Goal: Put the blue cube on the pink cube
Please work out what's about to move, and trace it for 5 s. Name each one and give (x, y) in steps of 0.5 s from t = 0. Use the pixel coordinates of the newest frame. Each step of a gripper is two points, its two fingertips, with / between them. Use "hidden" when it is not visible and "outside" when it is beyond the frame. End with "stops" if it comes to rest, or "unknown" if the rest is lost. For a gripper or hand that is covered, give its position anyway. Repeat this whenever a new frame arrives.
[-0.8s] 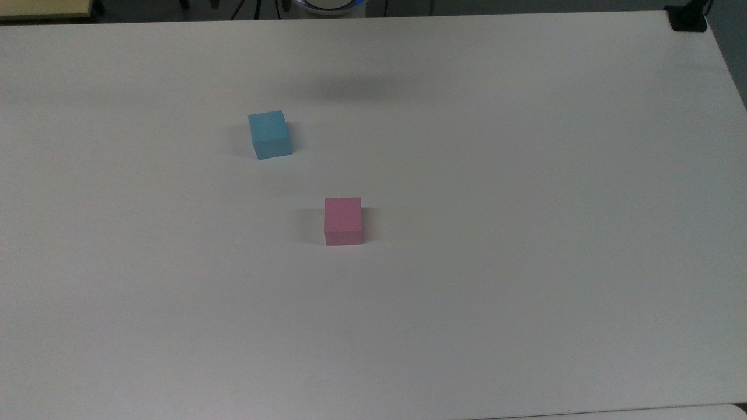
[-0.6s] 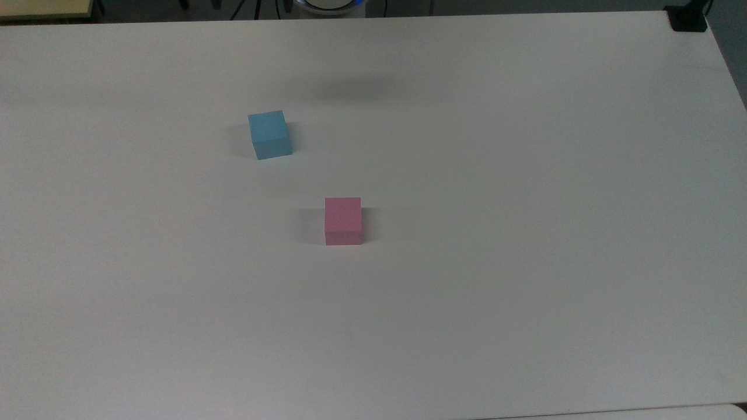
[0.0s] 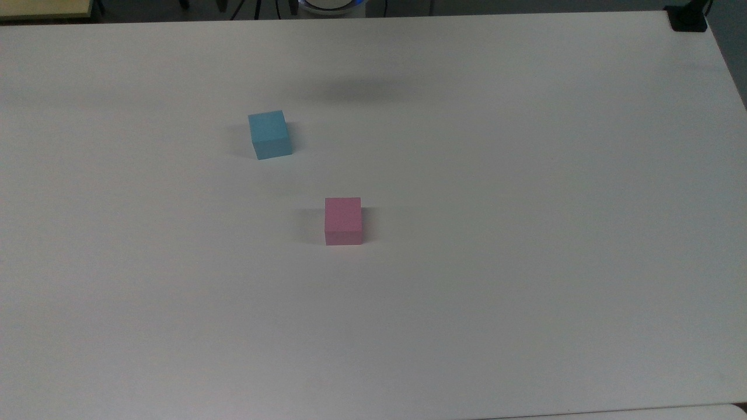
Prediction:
blue cube: (271, 134) (271, 134) (271, 134) (271, 134) (271, 134) (272, 133) (273, 124) (307, 157) (332, 190) (341, 201) (345, 205)
black robot gripper: (223, 10)/(294, 14) (218, 16)/(289, 13) (218, 47)/(282, 36) (226, 89)/(283, 79) (236, 121)/(289, 109) (248, 130)/(292, 120) (251, 122)/(294, 116) (285, 152)/(329, 150) (310, 185)/(353, 182) (315, 197)/(368, 189) (298, 172)/(361, 170)

